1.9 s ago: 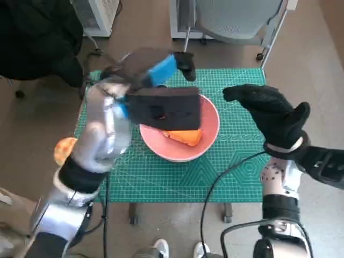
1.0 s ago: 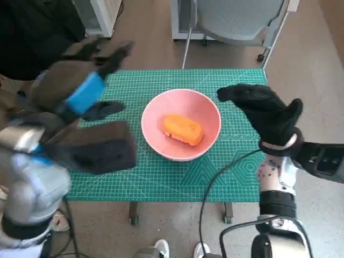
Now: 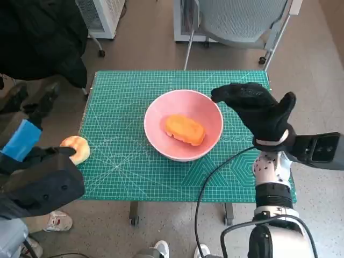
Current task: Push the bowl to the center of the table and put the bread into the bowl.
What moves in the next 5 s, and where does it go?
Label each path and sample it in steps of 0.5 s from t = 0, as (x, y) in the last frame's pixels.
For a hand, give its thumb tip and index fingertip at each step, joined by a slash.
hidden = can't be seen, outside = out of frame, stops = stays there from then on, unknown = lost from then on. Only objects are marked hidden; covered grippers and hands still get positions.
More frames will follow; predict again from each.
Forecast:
round bread bun: (73, 150) (73, 150) (73, 150) (73, 150) hidden hidden (72, 170) (72, 172) (72, 173) (72, 173) (82, 164)
left robot hand: (75, 151)/(56, 87) (64, 160)/(59, 104) (70, 164)/(72, 114) (81, 167)/(78, 123) (91, 168)/(81, 126) (90, 162)/(85, 129) (88, 157)/(87, 132) (88, 155)/(88, 133) (88, 154)/(88, 133) (86, 152)/(88, 130) (81, 151)/(88, 129)
right robot hand: (291, 94)/(212, 96) (291, 94)/(213, 96) (293, 92)/(215, 95) (298, 96)/(218, 95) (301, 95)/(220, 94) (304, 94)/(222, 92) (304, 93)/(221, 92) (303, 93)/(221, 92) (303, 93)/(220, 92) (302, 93)/(220, 93) (300, 94)/(219, 93)
human hand: outside outside outside outside outside outside (26, 173)/(35, 182) (25, 180)/(25, 194) (26, 185)/(23, 200) (24, 180)/(31, 190) (42, 164)/(56, 170)

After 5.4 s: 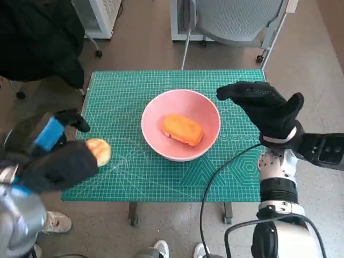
round bread bun: (96, 152) (111, 148) (111, 148) (111, 148) (111, 148) (111, 148) (111, 148) (111, 148) (111, 148) (112, 145) (113, 142)
left robot hand: (76, 151)/(88, 130) (69, 164)/(82, 126) (74, 170)/(82, 121) (83, 173)/(86, 117) (105, 162)/(103, 114) (115, 159)/(107, 112) (117, 158)/(109, 114) (114, 159)/(111, 121) (111, 162)/(113, 127) (112, 158)/(116, 126) (114, 155)/(119, 126)
right robot hand: (299, 95)/(218, 94) (297, 95)/(216, 94) (294, 95)/(214, 95) (291, 95)/(213, 96) (292, 94)/(213, 96) (295, 92)/(215, 95) (298, 93)/(218, 95) (301, 94)/(220, 95) (305, 94)/(222, 94) stops
human hand: (67, 146)/(84, 152) (82, 138)/(97, 149) outside outside outside outside outside outside outside outside outside

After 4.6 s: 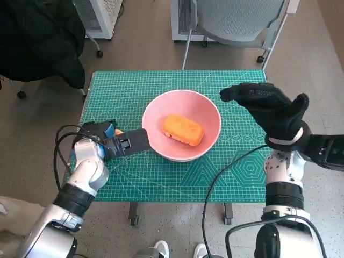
round bread bun: (113, 142) (113, 142) (113, 133) (134, 111) (154, 90) (170, 73) hidden hidden hidden (179, 109) (180, 109)
left robot hand: (112, 156)/(116, 125) (114, 155)/(119, 127) (117, 146)/(119, 117) (136, 129)/(141, 93) (154, 111)/(164, 69) (170, 97)/(183, 51) (174, 100)/(188, 57) (179, 102)/(192, 64) (181, 101)/(197, 61) (170, 97)/(193, 55) (154, 96)/(154, 28)
right robot hand: (304, 95)/(221, 96) (304, 95)/(222, 95) (303, 95)/(221, 95) (301, 95)/(220, 96) (300, 95)/(219, 96) (299, 96)/(218, 96) (301, 98)/(220, 97) (303, 100)/(222, 98) (304, 101)/(223, 98) (302, 99)/(221, 98) (306, 90)/(224, 85)

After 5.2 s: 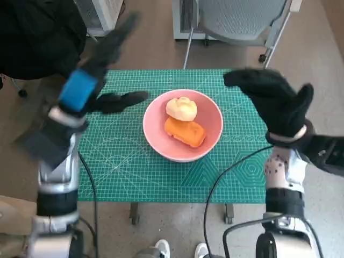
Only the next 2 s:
left robot hand: (147, 96)/(135, 15) (123, 109)/(104, 30) (102, 109)/(83, 30) (113, 106)/(94, 29) (130, 102)/(110, 28)
right robot hand: (309, 85)/(225, 80) (300, 71)/(217, 64) (303, 56)/(218, 52) (298, 44)/(215, 44) (296, 32)/(212, 33)

